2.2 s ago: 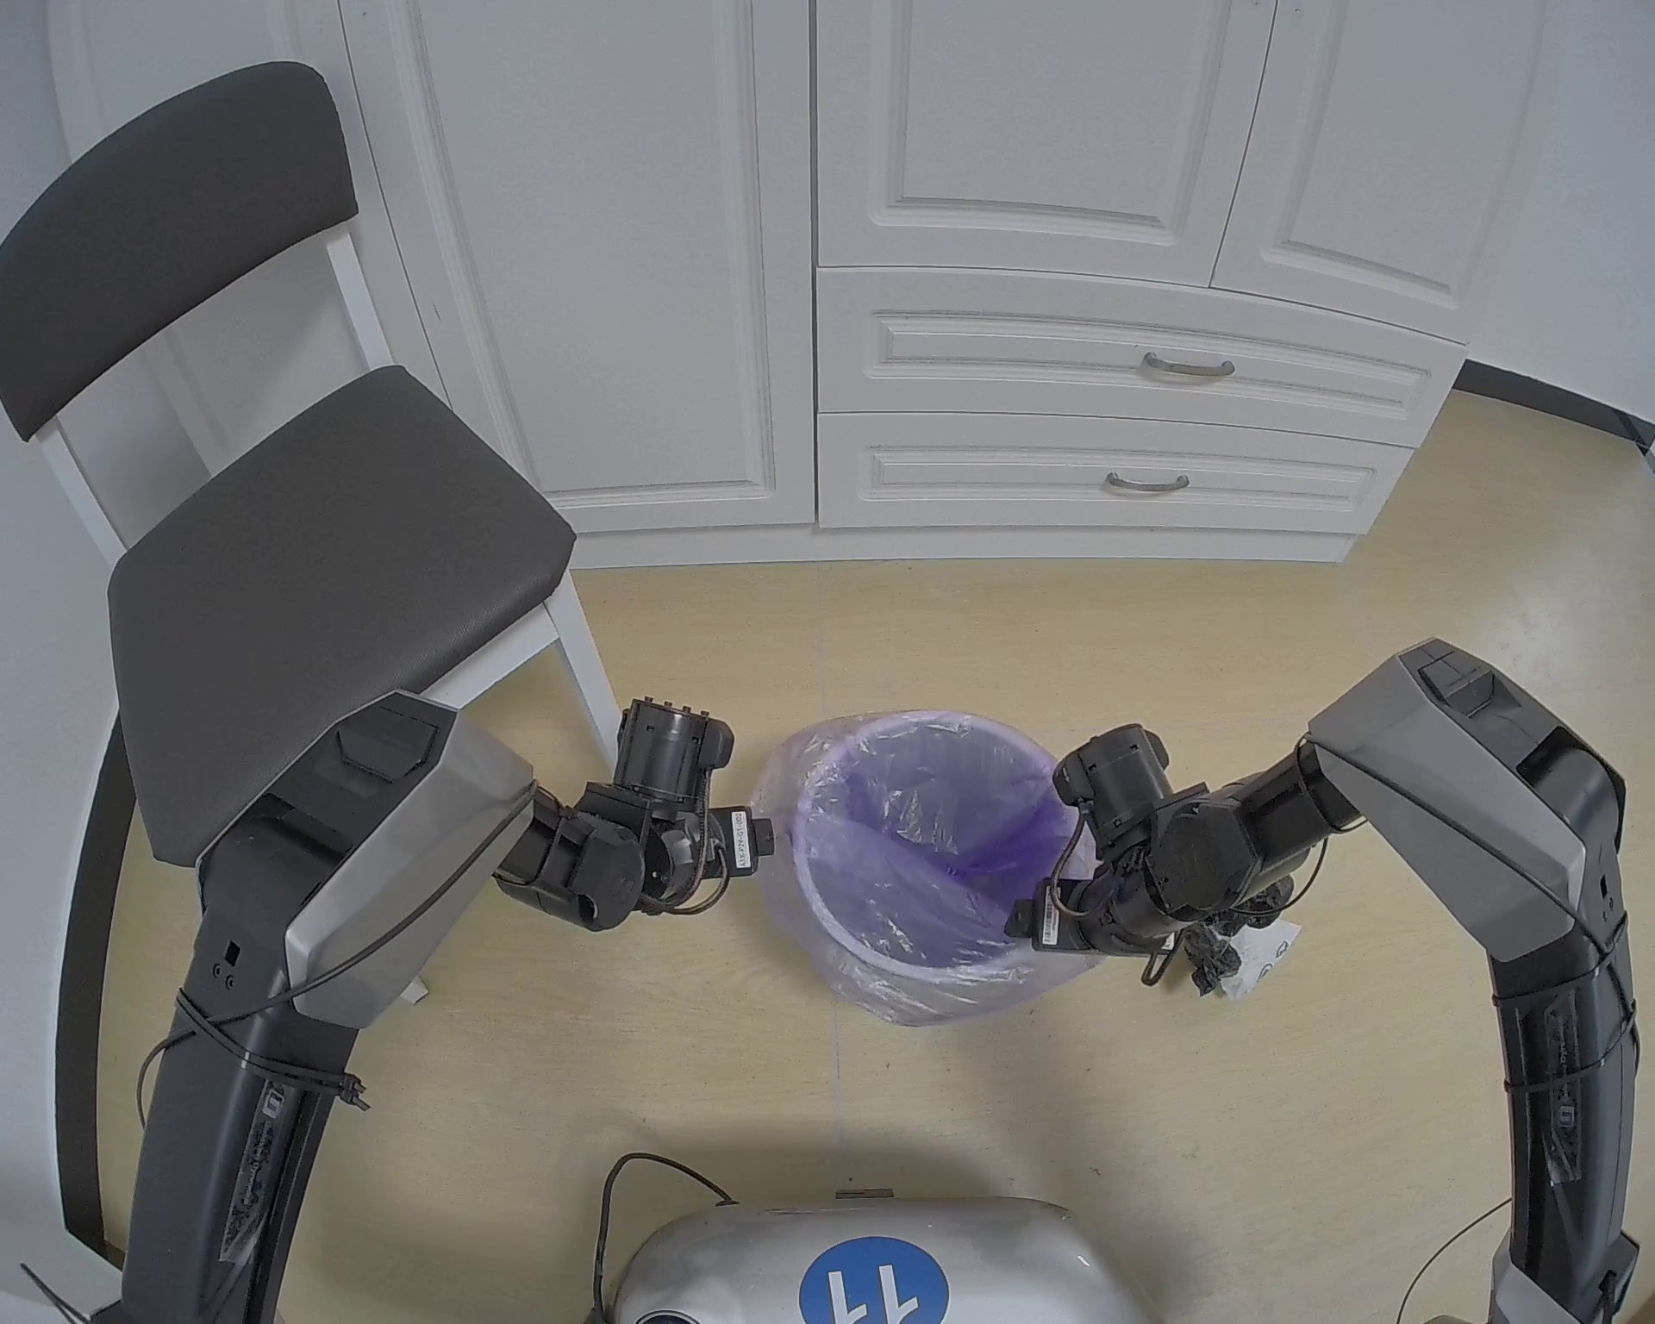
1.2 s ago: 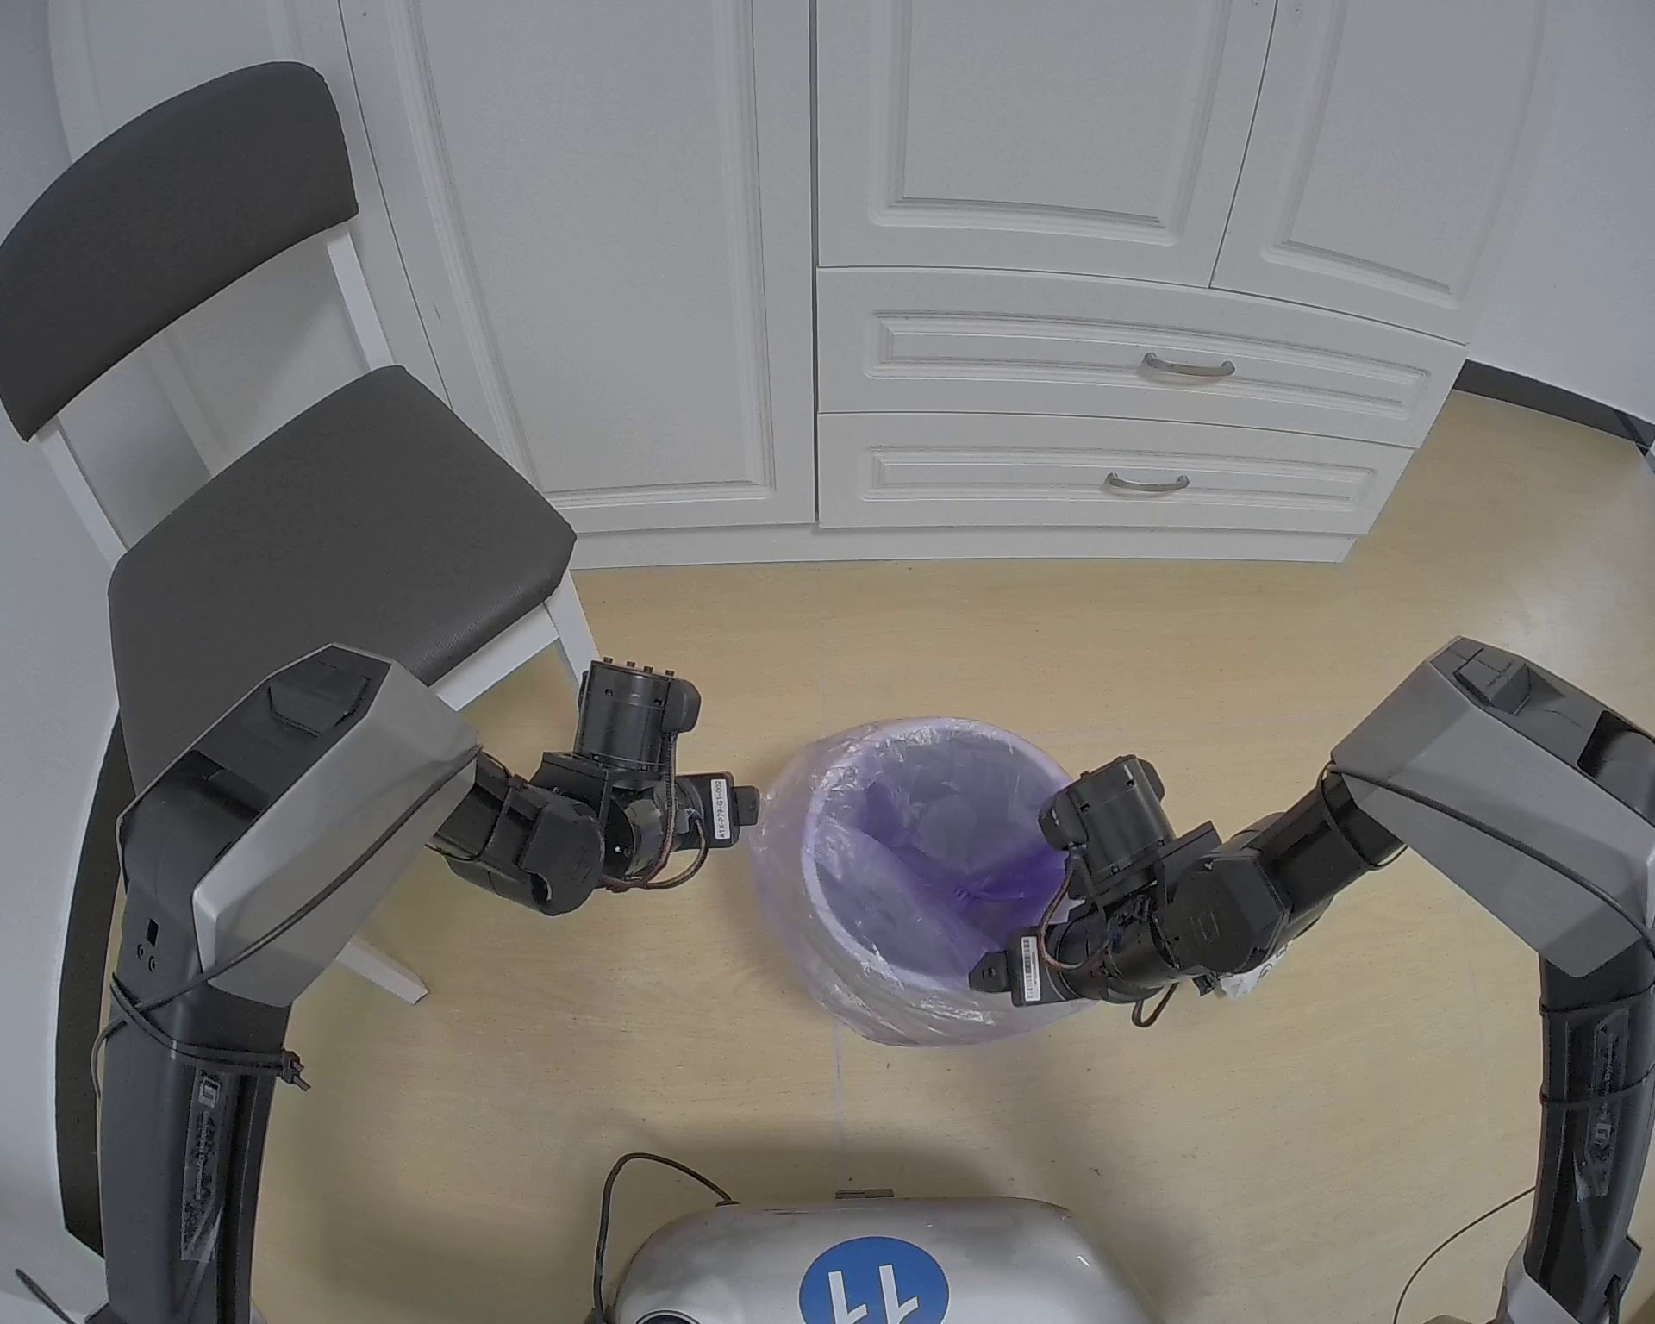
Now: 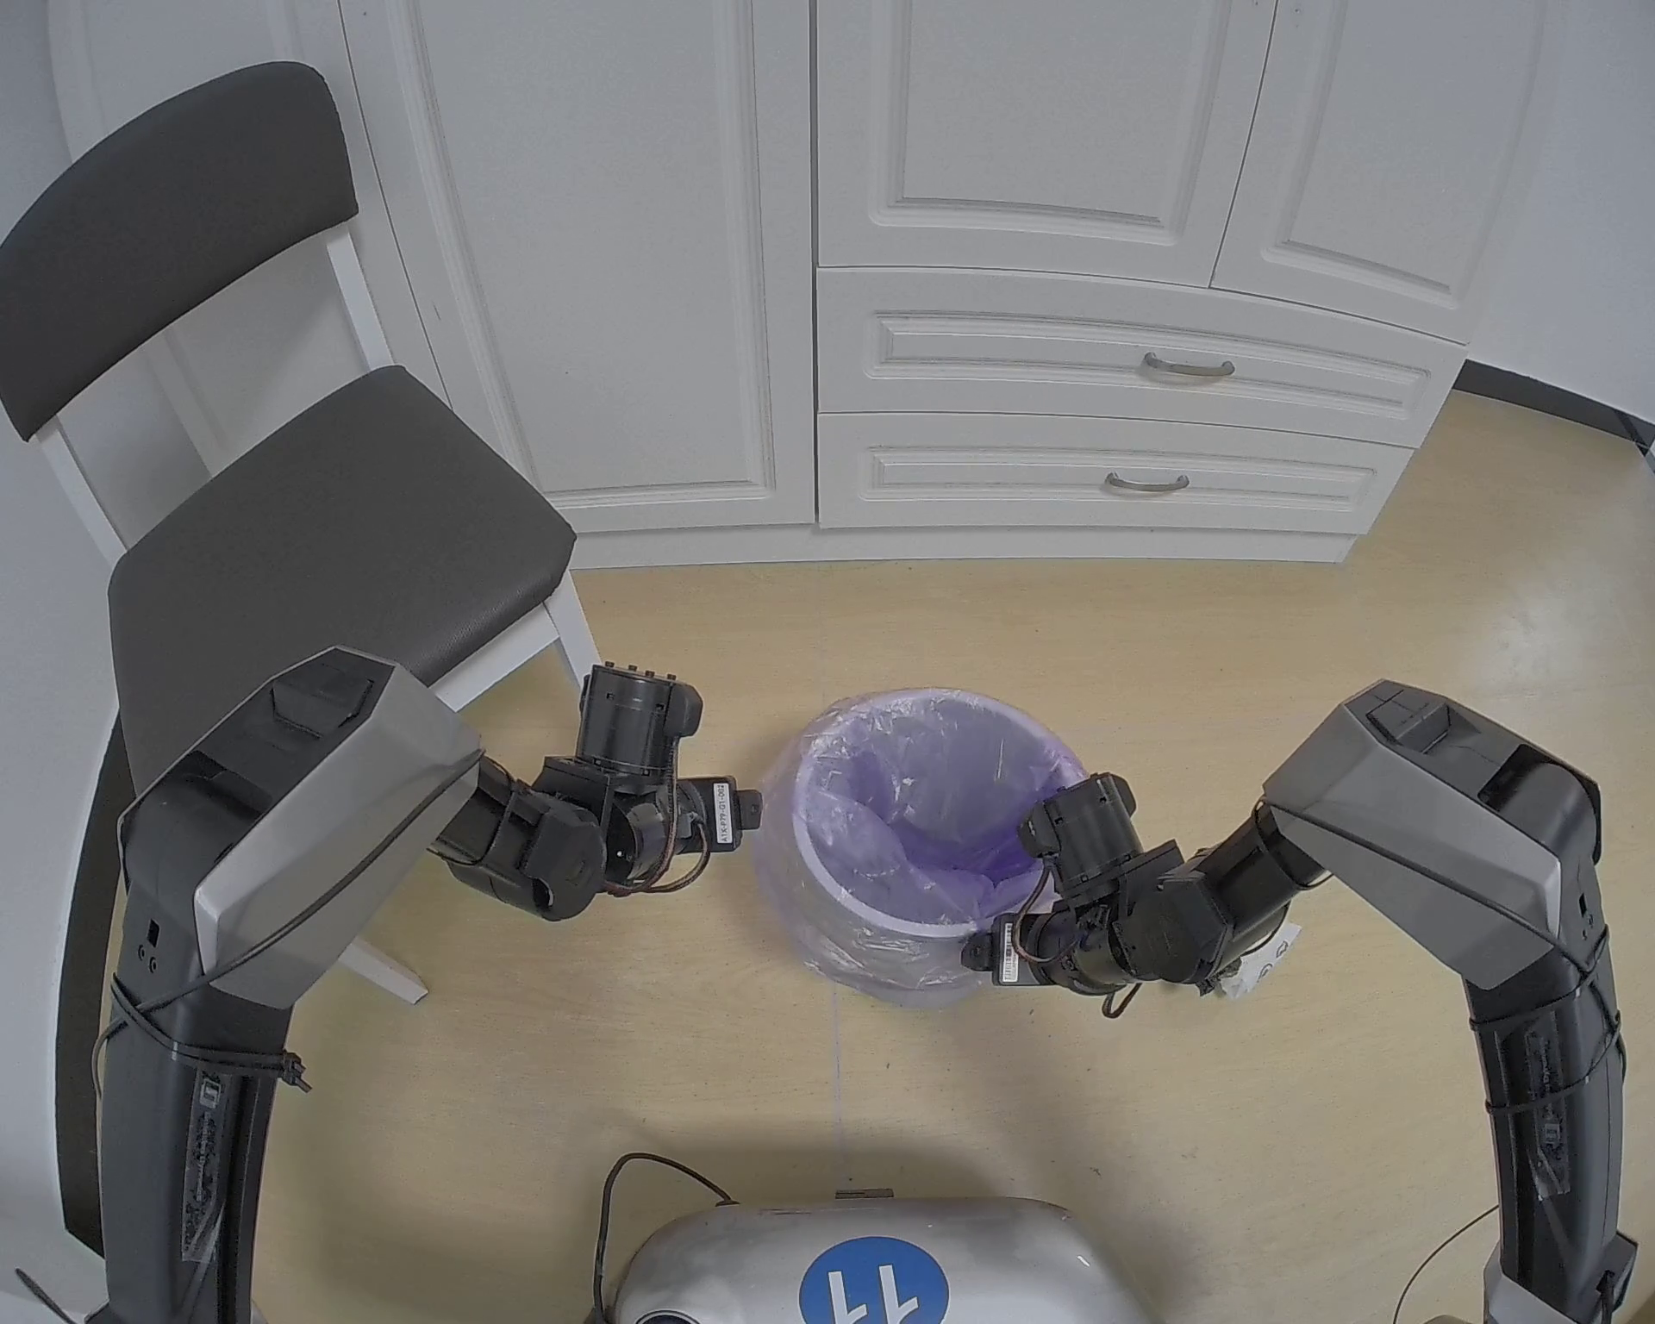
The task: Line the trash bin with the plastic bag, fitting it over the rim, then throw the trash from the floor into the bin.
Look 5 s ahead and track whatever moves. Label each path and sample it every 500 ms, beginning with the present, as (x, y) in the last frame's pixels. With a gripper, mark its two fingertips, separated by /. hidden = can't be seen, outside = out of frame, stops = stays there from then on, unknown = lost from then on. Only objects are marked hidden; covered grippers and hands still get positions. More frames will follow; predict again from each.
purple plastic bag: (931, 846) (938, 858) (945, 869) stops
round white trash bin: (931, 827) (937, 839) (943, 851) stops
crumpled black wrapper with white label: (1236, 939) (1236, 939) (1236, 939) (1235, 939) (1233, 939) (1232, 922) (1234, 839) (1229, 767) (1193, 734) (1176, 698) (1237, 647)
robot's left gripper: (640, 810)/(753, 806) (642, 805)/(754, 800) (638, 809)/(751, 806) (634, 799)/(748, 796) (636, 800)/(750, 797) (639, 798)/(753, 794) (635, 792)/(750, 787) (629, 772)/(749, 768) (609, 731)/(745, 736) (523, 720)/(679, 731) (363, 731)/(523, 735)
robot's right gripper: (973, 957)/(1082, 956) (1021, 1020)/(1127, 988) (1140, 974)/(1236, 926) (1188, 871)/(1276, 849) (1190, 869)/(1270, 867) (1222, 904)/(1230, 904) (1247, 848)/(1252, 848) (1244, 713)/(1251, 713) (1241, 662)/(1249, 662) (1190, 665)/(1198, 667) (1288, 635)/(1296, 640)

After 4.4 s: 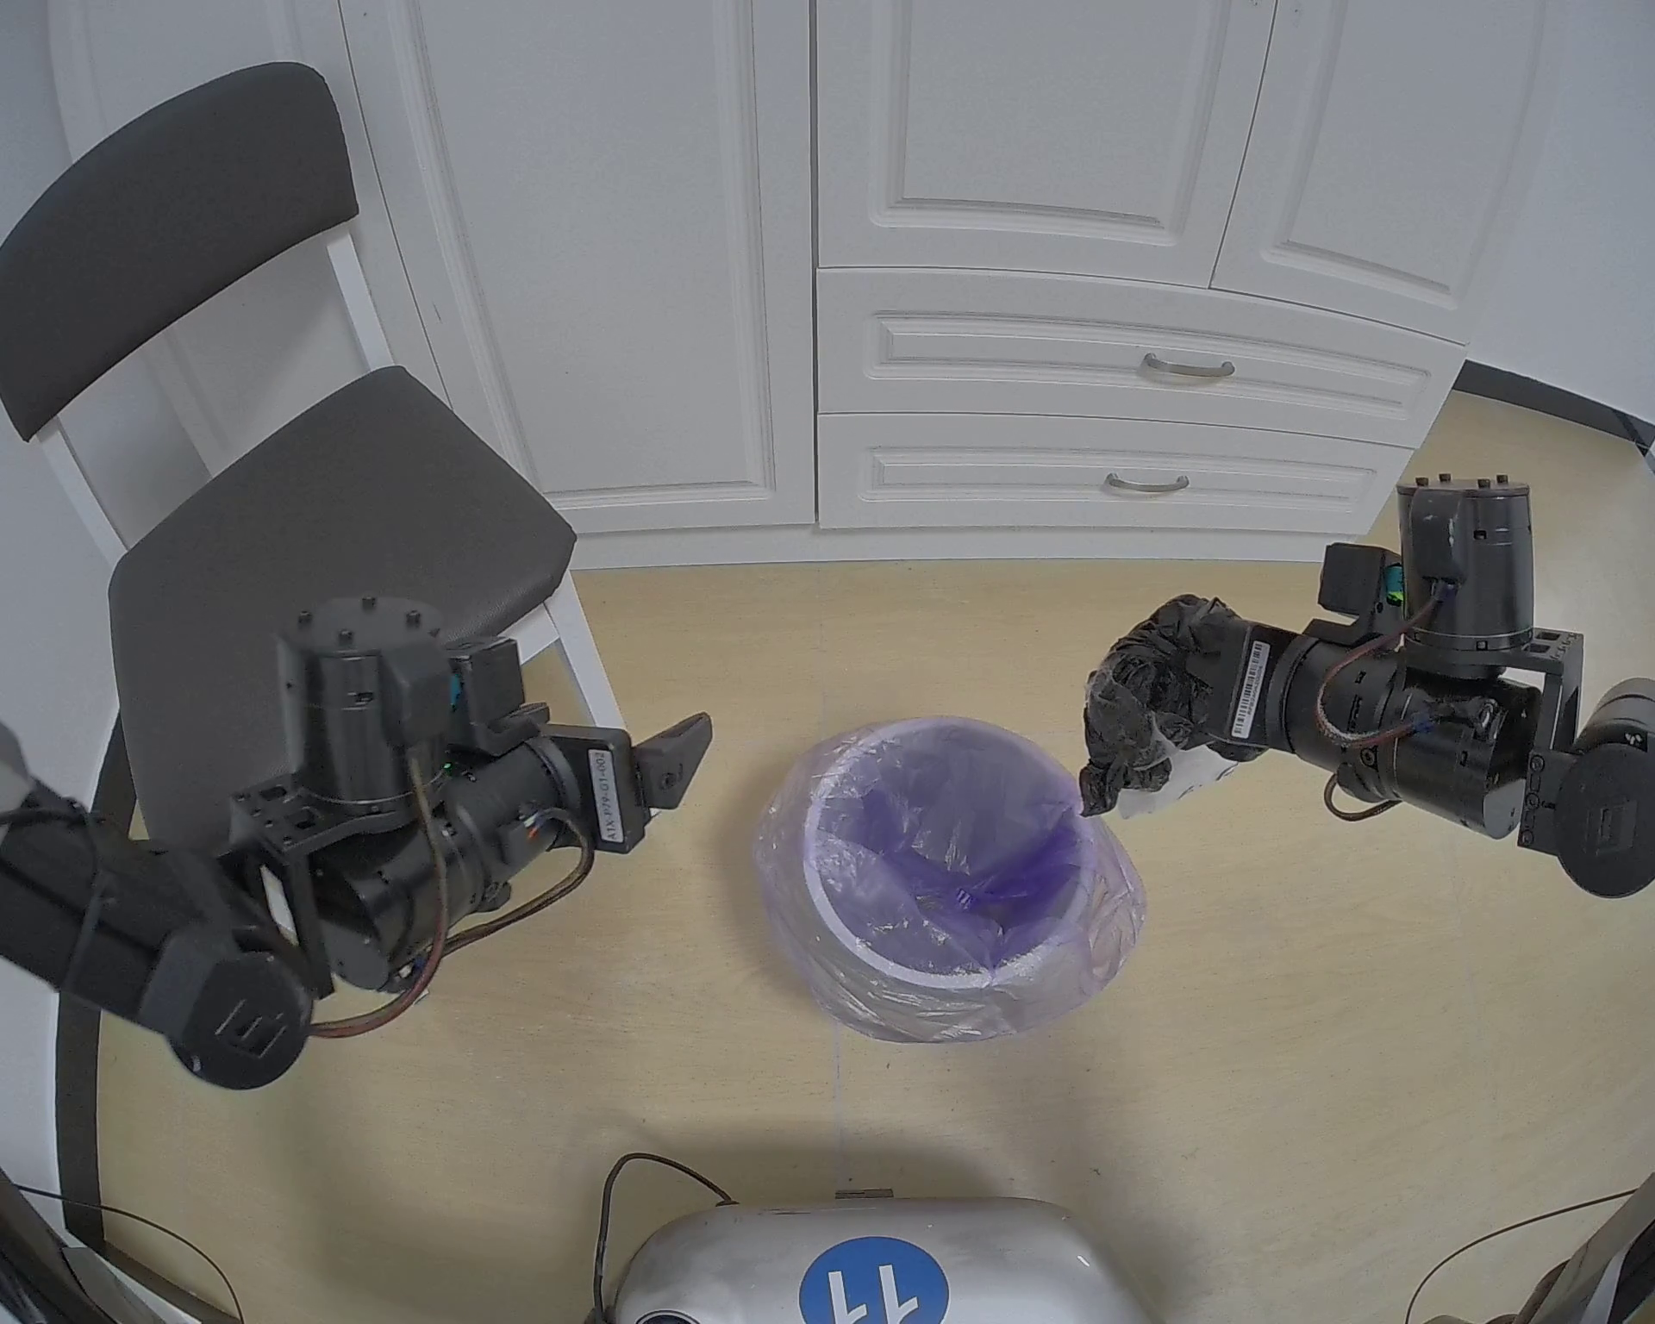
crumpled black wrapper with white label: (1164, 709) (1225, 657) (1257, 607) (1219, 588) (1041, 651) (960, 761) (952, 813) (957, 846) (962, 864) (957, 865) (922, 862)
robot's left gripper: (549, 722)/(702, 733) (387, 728)/(548, 731) (287, 668)/(452, 689) (238, 618)/(407, 649) (145, 594)/(306, 621) (74, 589)/(231, 630) (60, 598)/(217, 639) (66, 606)/(223, 649) (76, 615)/(233, 662) (85, 624)/(243, 673) (88, 626)/(245, 675)
robot's right gripper: (1196, 662)/(1204, 664) (1263, 658)/(1271, 662) (1316, 545)/(1324, 550) (1261, 565)/(1271, 567) (1048, 593)/(1057, 592) (977, 754)/(984, 755) (956, 786)/(963, 788) (972, 810)/(978, 813) (978, 829)/(984, 832) (981, 833)/(986, 836) (940, 810)/(1027, 854)

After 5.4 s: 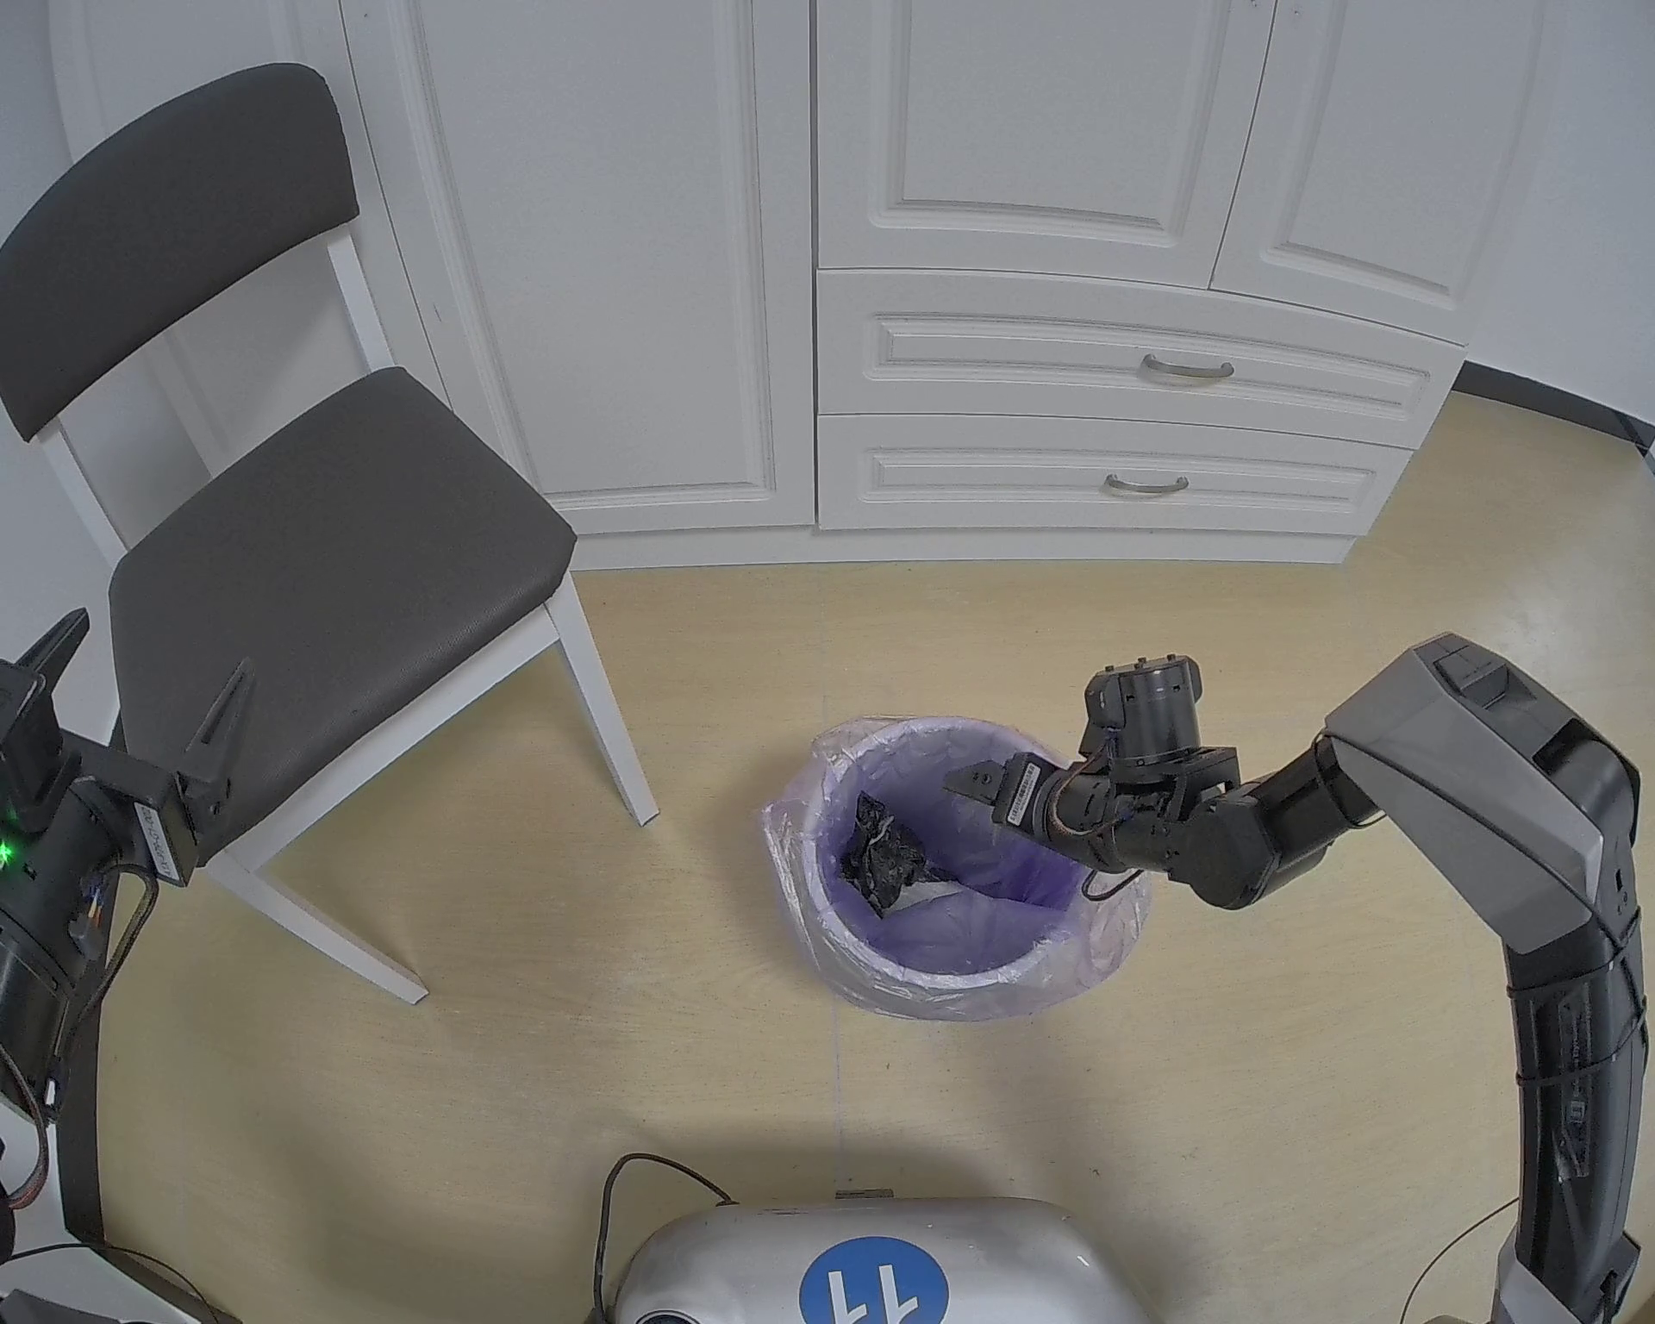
robot's left gripper: (89, 628)/(247, 678) (121, 654)/(279, 708) (309, 769)/(468, 792) (361, 791)/(523, 817) (376, 791)/(537, 810) (345, 755)/(509, 782) (131, 729)/(286, 740) outside/(91, 777) outside/(0, 862) outside outside
robot's right gripper: (950, 784)/(1040, 828) (1041, 787)/(1140, 794) (1150, 744)/(1255, 729) (1184, 699)/(1291, 663) (1207, 695)/(1316, 634) (1340, 725)/(1447, 685) (1543, 709)/(1629, 695) (1639, 870)/outside outside outside outside

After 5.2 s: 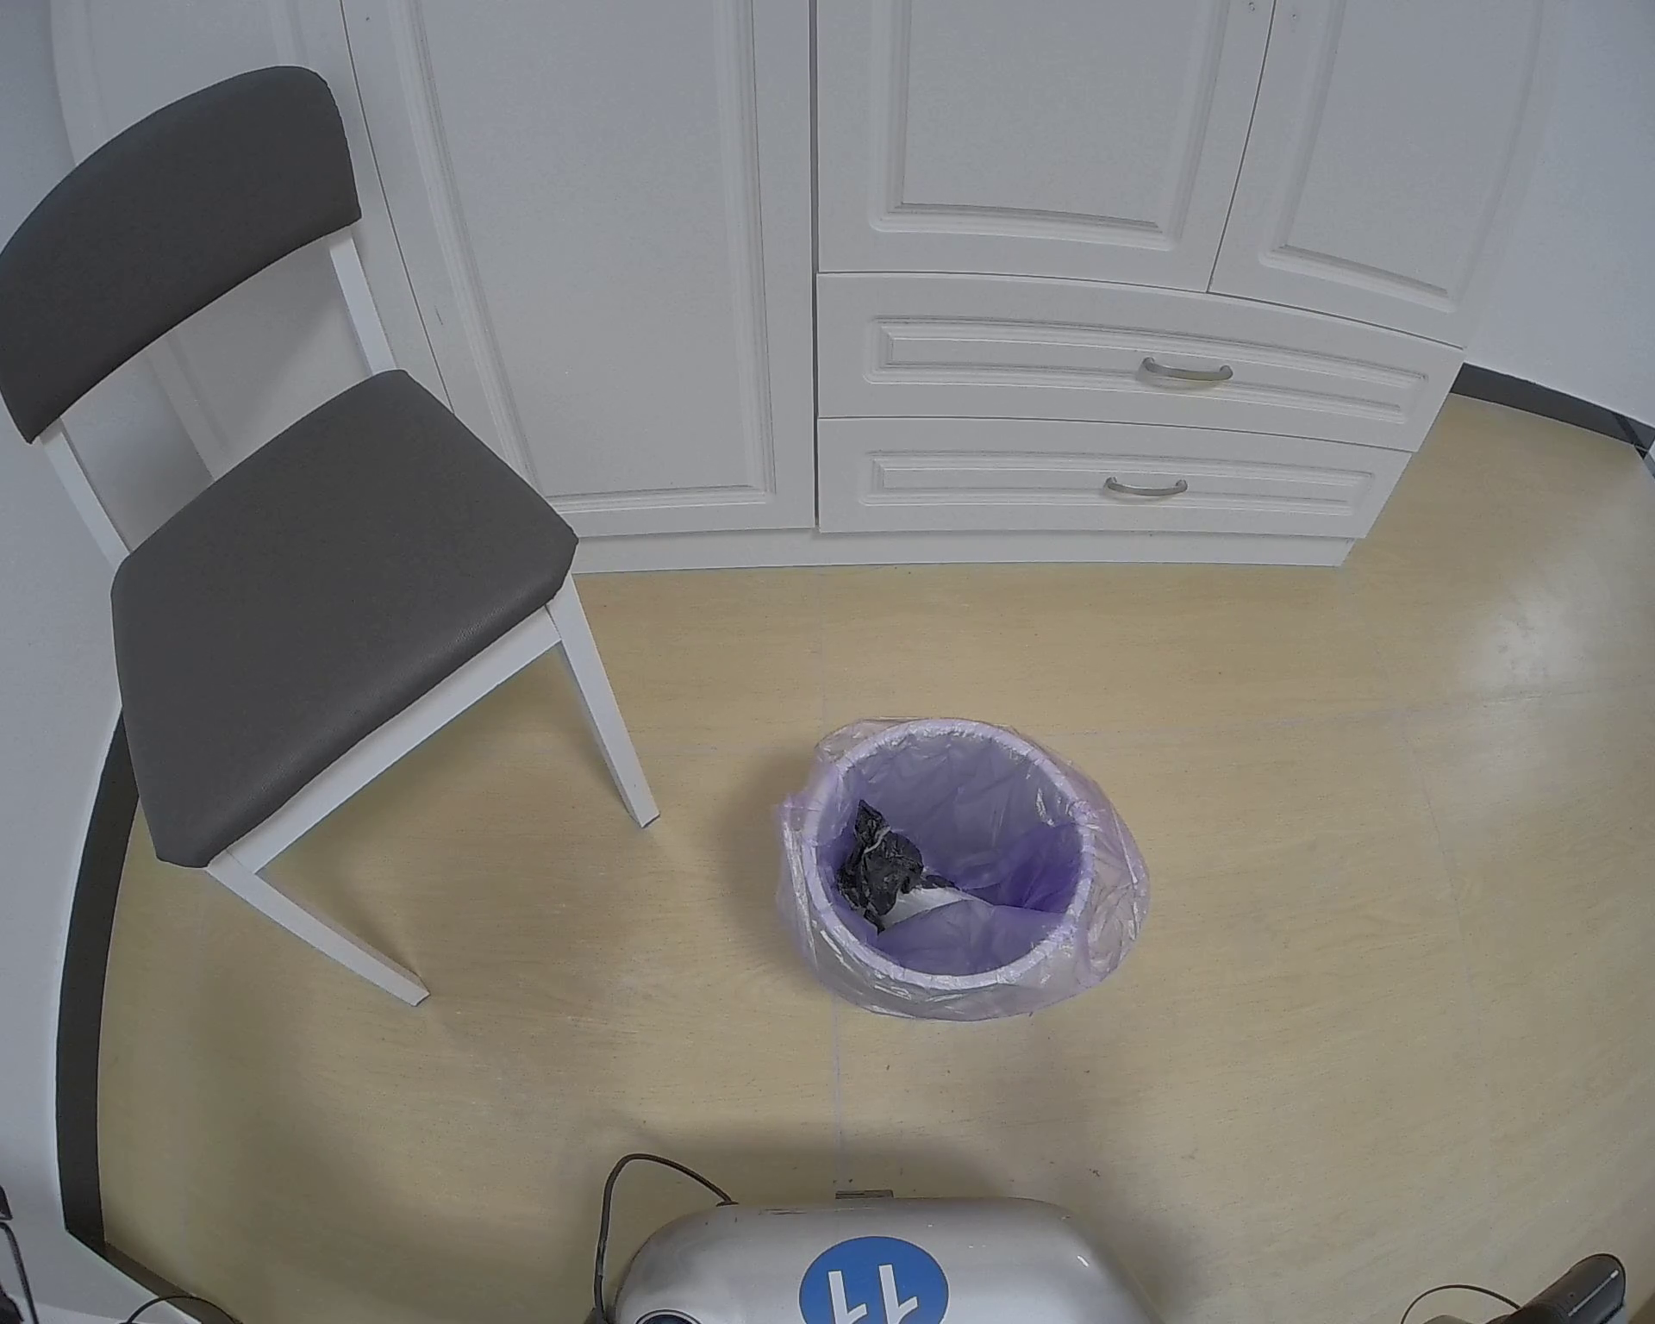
robot's left gripper: outside outside/(44, 1062) (13, 1077)/(123, 1117) (37, 1097)/(150, 1139) (82, 1123)/(204, 1184) stops
robot's right gripper: outside outside (1597, 1070)/outside (1553, 1113)/(1640, 1059) (1549, 1117)/(1636, 1064) stops

